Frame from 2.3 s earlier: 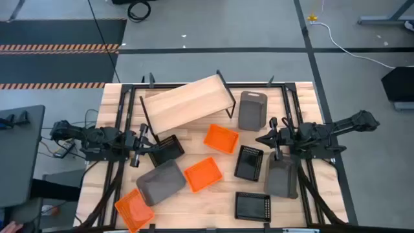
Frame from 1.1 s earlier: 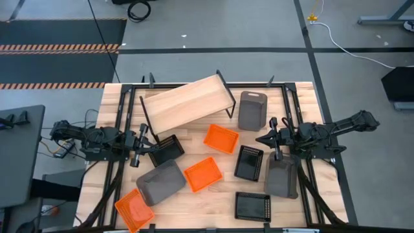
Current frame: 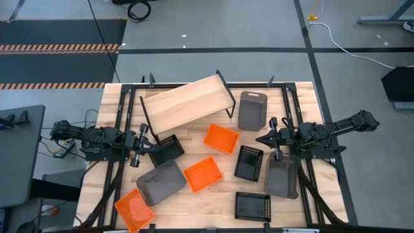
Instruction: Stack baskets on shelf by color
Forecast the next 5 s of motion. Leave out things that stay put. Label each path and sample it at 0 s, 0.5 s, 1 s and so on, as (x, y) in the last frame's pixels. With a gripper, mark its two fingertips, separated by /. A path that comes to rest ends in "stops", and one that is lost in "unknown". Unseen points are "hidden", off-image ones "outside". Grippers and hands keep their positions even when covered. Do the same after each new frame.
robot's left gripper: (159, 148)/(159, 149) (159, 148)/(159, 149) (159, 148)/(159, 149) (159, 148)/(159, 149) (159, 148)/(159, 149) (158, 147)/(158, 148) (157, 146)/(156, 147) (156, 144)/(156, 146) (153, 135)/(152, 141) (156, 118)/(157, 126) (176, 113)/(177, 120)
robot's right gripper: (255, 140)/(255, 139) (255, 139)/(255, 139) (255, 139)/(255, 139) (255, 139)/(255, 139) (255, 139)/(255, 139) (256, 139)/(256, 138) (259, 135)/(259, 134) (263, 130)/(263, 130) (259, 115)/(262, 107) (250, 117)/(254, 108) (255, 128)/(259, 119)

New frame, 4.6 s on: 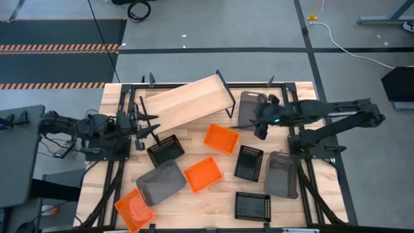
gray plastic basket: (253, 111) (253, 111) (253, 110) (253, 109) (259, 93) (254, 72) (229, 80) (213, 85) (212, 89) stops
robot's left gripper: (160, 116)/(162, 124) (177, 113)/(178, 120) (178, 123)/(179, 130) (177, 131)/(178, 139) stops
robot's right gripper: (250, 121)/(253, 112) (254, 128)/(257, 119) (253, 128)/(256, 120) (254, 127)/(254, 125) (258, 113)/(258, 113) (253, 89)/(253, 89) (225, 102)/(225, 102) (224, 105)/(224, 105) (224, 106)/(223, 103) (220, 105)/(219, 101) (219, 107)/(218, 102)

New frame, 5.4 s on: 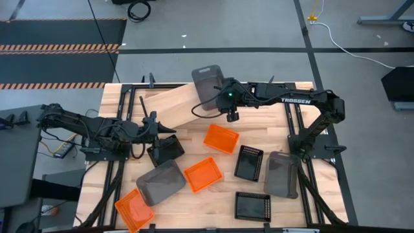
orange plastic basket: (221, 138) (221, 138) (221, 138) (221, 138) (221, 139) (221, 139) (223, 136) (217, 146) (202, 153) (190, 123) (188, 119)
orange plastic basket: (203, 174) (203, 174) (203, 174) (203, 174) (203, 174) (203, 174) (203, 174) (199, 182) (197, 194) stops
robot's right gripper: (220, 104)/(219, 96) (219, 106)/(218, 99) (220, 103)/(220, 94) (226, 140)/(223, 132) (236, 147)/(233, 140) (235, 148)/(232, 141) (233, 149)/(231, 144) (228, 156)/(227, 155) (215, 164)/(214, 163) (200, 132)/(200, 132) (197, 122)/(196, 121)

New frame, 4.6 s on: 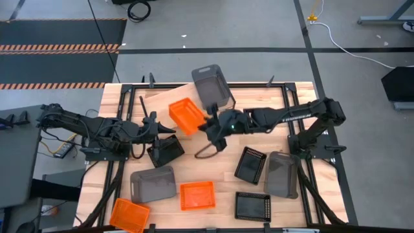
orange plastic basket: (188, 116) (188, 119) (188, 122) (199, 141) (203, 150) (203, 150) (203, 150) (204, 145) (192, 133) (181, 121) (179, 101)
robot's right gripper: (198, 128)/(198, 128) (197, 122)/(197, 121) (196, 126)/(195, 121) (197, 127)/(195, 121) (219, 151)/(216, 146) (221, 161)/(217, 156) (219, 158)/(216, 154) (212, 158)/(210, 156) (204, 160)/(204, 160) (190, 148)/(189, 147) (181, 115)/(181, 115)

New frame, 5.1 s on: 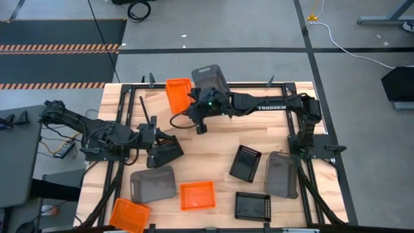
black perforated basket: (245, 164) (245, 164) (245, 164) (245, 164) (245, 164) (245, 164) (245, 164) (245, 163) (245, 161) (235, 154) (209, 147)
robot's left gripper: (177, 139)/(176, 146) (177, 139)/(176, 146) (177, 139)/(176, 146) (177, 139)/(176, 146) (177, 139)/(176, 146) (177, 136)/(177, 143) (177, 129)/(178, 137) stops
robot's right gripper: (182, 114)/(182, 113) (182, 120)/(182, 116) (181, 118)/(180, 110) (186, 132)/(185, 125) (213, 150)/(212, 144) (227, 163)/(228, 157) (233, 179)/(235, 172) (241, 182)/(244, 175) (241, 180)/(242, 173) (230, 169)/(230, 167) (204, 157)/(203, 157)

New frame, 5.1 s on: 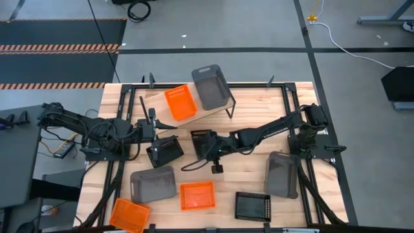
gray plastic basket: (281, 175) (281, 175) (281, 175) (281, 175) (281, 175) (282, 175) (283, 175) (285, 176) (280, 173) (264, 162) (248, 152)
robot's right gripper: (201, 157)/(201, 157) (196, 163)/(195, 158) (202, 162)/(202, 154) (242, 168)/(244, 161) (261, 170)/(266, 164) (263, 180)/(268, 175) (268, 182)/(274, 177) (273, 185)/(277, 180) (277, 184)/(281, 179) (271, 182)/(273, 178) (250, 165)/(251, 165)

